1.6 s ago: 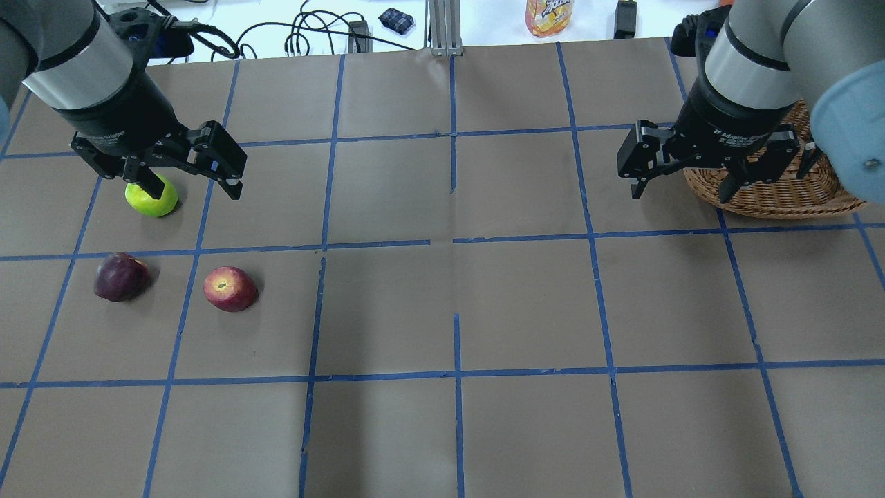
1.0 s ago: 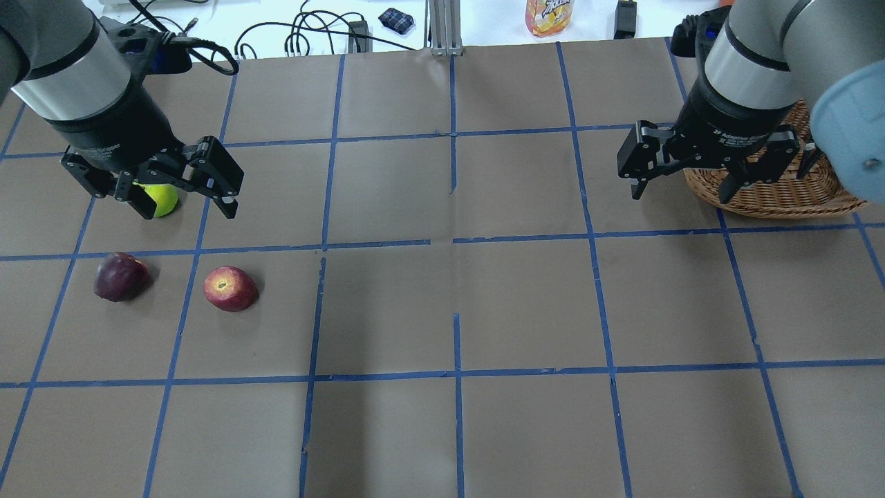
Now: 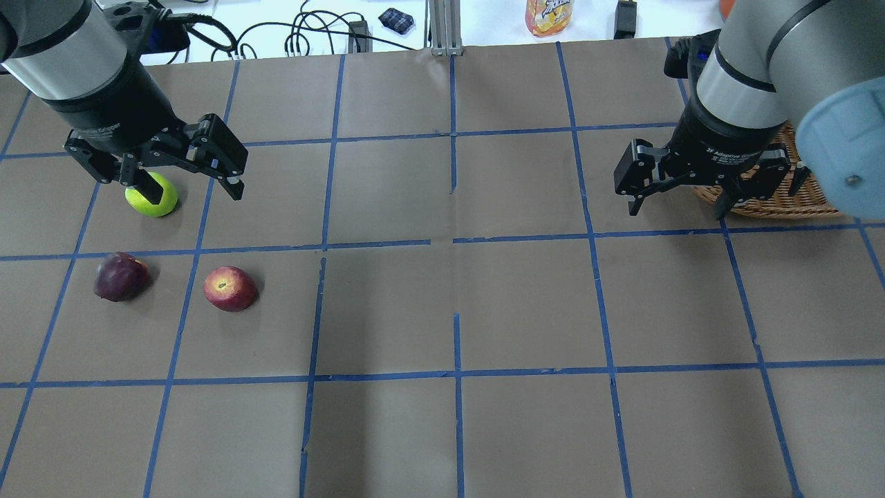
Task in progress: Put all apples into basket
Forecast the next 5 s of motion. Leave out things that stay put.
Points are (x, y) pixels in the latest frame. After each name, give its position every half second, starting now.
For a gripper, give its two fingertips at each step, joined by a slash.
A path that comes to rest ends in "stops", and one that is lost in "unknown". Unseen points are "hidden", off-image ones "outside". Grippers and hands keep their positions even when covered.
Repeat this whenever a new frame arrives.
red apple: (230, 288) (230, 288) (230, 288) (230, 288) (230, 288) (230, 288) (244, 255) (324, 201) (415, 198) (445, 212) (448, 214)
robot's left gripper: (164, 199)/(238, 195) (172, 199)/(240, 196) (154, 204)/(213, 200) (162, 235)/(214, 230) (190, 264)/(237, 261) (201, 289)/(248, 286) (197, 275)/(235, 274) (297, 199)/(335, 192) (409, 200)/(446, 192) (427, 215)/(465, 208) (351, 169)/(400, 163)
robot's right gripper: (635, 210)/(713, 213) (635, 210)/(713, 214) (634, 210)/(712, 214) (634, 211)/(712, 215) (634, 211)/(712, 215) (634, 212)/(712, 215) (634, 212)/(712, 216) (632, 212)/(710, 216) (631, 218)/(708, 221) (626, 219)/(701, 223) (612, 209)/(683, 214)

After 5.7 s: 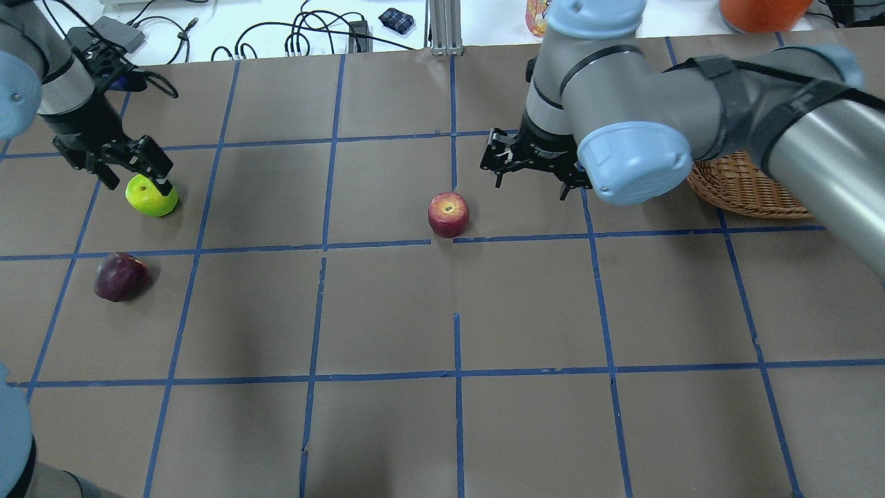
red apple: (448, 214) (448, 214) (448, 214) (448, 214) (466, 196) (491, 170) (574, 136) (706, 131) (787, 139) (820, 150) (825, 156)
dark purple apple: (122, 277) (122, 277) (122, 277) (122, 277) (122, 277) (122, 277) (119, 267) (192, 232) (306, 209) (401, 211) (433, 210)
robot's left gripper: (118, 186)/(167, 191) (67, 222)/(108, 232) (72, 239)/(109, 251) (89, 254)/(124, 267) (101, 265)/(135, 278) (106, 266)/(139, 279) (101, 256)/(131, 264) (159, 216)/(195, 219) (296, 196)/(336, 196) (384, 205)/(423, 201) (417, 217)/(455, 209)
robot's right gripper: (503, 184)/(561, 195) (443, 197)/(496, 212) (431, 204)/(477, 222) (427, 206)/(470, 225) (432, 214)/(466, 230) (447, 185)/(482, 202) (553, 133)/(597, 146) (694, 132)/(741, 136) (775, 148)/(819, 147) (804, 152)/(847, 149) (810, 162)/(855, 159)

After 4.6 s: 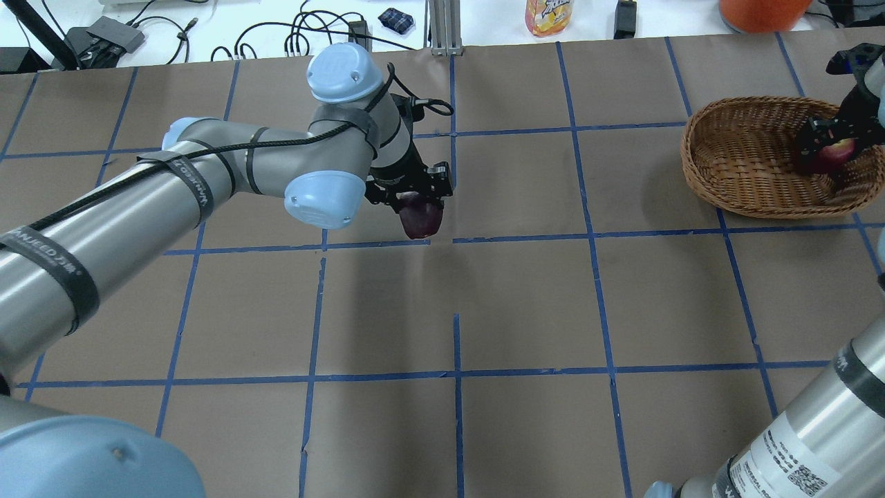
dark purple apple: (420, 214) (438, 208) (438, 219) (440, 218) (439, 221) (438, 221) (438, 221) (438, 221) (447, 214) (543, 166) (689, 141)
green apple: hidden (152, 194) (152, 194) (152, 194) (152, 194) (152, 194) (152, 194) (154, 195) (156, 195) (182, 173) (297, 165)
robot's left gripper: (401, 209)/(439, 204) (412, 212)/(458, 201) (292, 121)/(341, 99) (134, 105)/(184, 100) (107, 139)/(152, 139) (119, 173)/(161, 171) (126, 179)/(166, 176) (137, 195)/(178, 186) (142, 202)/(181, 195) (158, 172)/(196, 169) (296, 172)/(338, 163)
robot's right gripper: (807, 156)/(850, 153) (811, 161)/(864, 158) (771, 130)/(828, 123) (595, 130)/(654, 122) (460, 175)/(516, 172) (412, 196)/(462, 196) (415, 211)/(464, 211) (418, 220)/(465, 222) (425, 214)/(464, 216) (521, 154)/(565, 162) (681, 135)/(728, 136)

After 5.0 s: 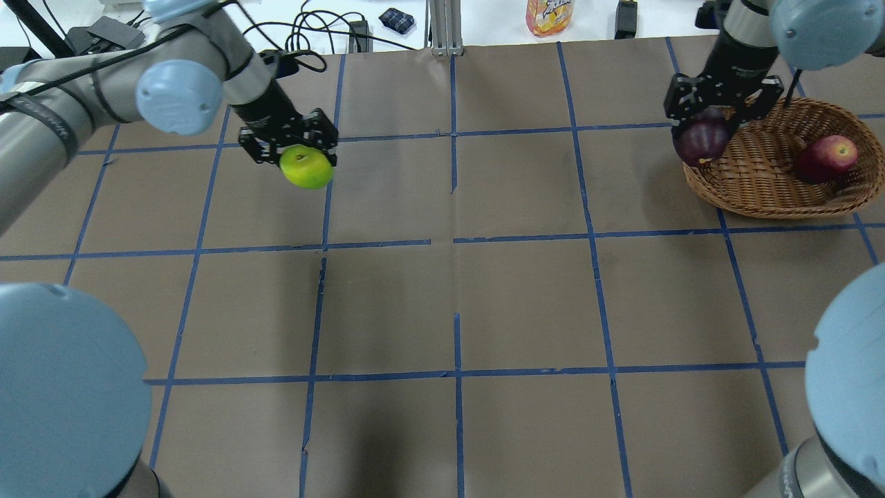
dark purple apple: (702, 138) (768, 149) (786, 167) (790, 167) (785, 167) hidden hidden (785, 167) stops
green apple: (307, 165) (408, 181) (451, 220) (455, 216) (455, 216) (455, 216) (455, 216) (455, 216) (455, 216) (455, 216) (462, 206)
robot's left gripper: (309, 171)/(351, 162) (404, 197)/(448, 190) (432, 224)/(474, 215) (415, 194)/(462, 183) (280, 151)/(335, 144) (225, 146)/(290, 144) (198, 151)/(266, 150) (175, 157)/(246, 156) stops
robot's right gripper: (692, 137)/(737, 137) (760, 153)/(800, 148) (770, 168)/(808, 162) (782, 158)/(833, 148) (687, 132)/(743, 126) (531, 159)/(589, 161) (455, 186)/(508, 195) (426, 199)/(473, 211) (428, 200)/(475, 212) (432, 211)/(478, 222) (438, 213)/(479, 222)

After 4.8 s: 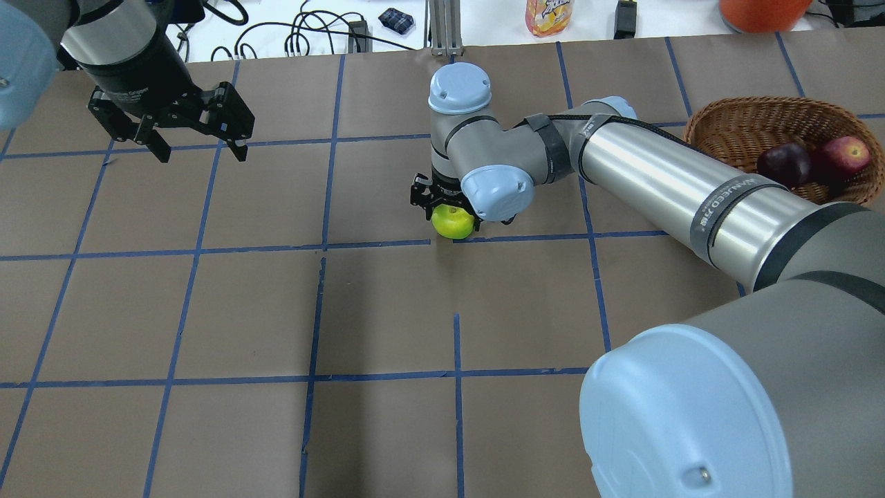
green apple: (455, 216) (470, 194) (591, 141) (734, 134) (740, 151) (745, 169) (743, 176) (738, 172) (740, 173) hidden (740, 173)
robot's right gripper: (433, 217)/(478, 226) (449, 196)/(491, 206) (565, 140)/(614, 150) (705, 136)/(755, 137) (722, 154)/(769, 153) (718, 167)/(764, 166) (734, 159)/(787, 154) (716, 138)/(779, 132) (656, 162)/(730, 159) (646, 214)/(726, 212) (638, 209)/(716, 211)

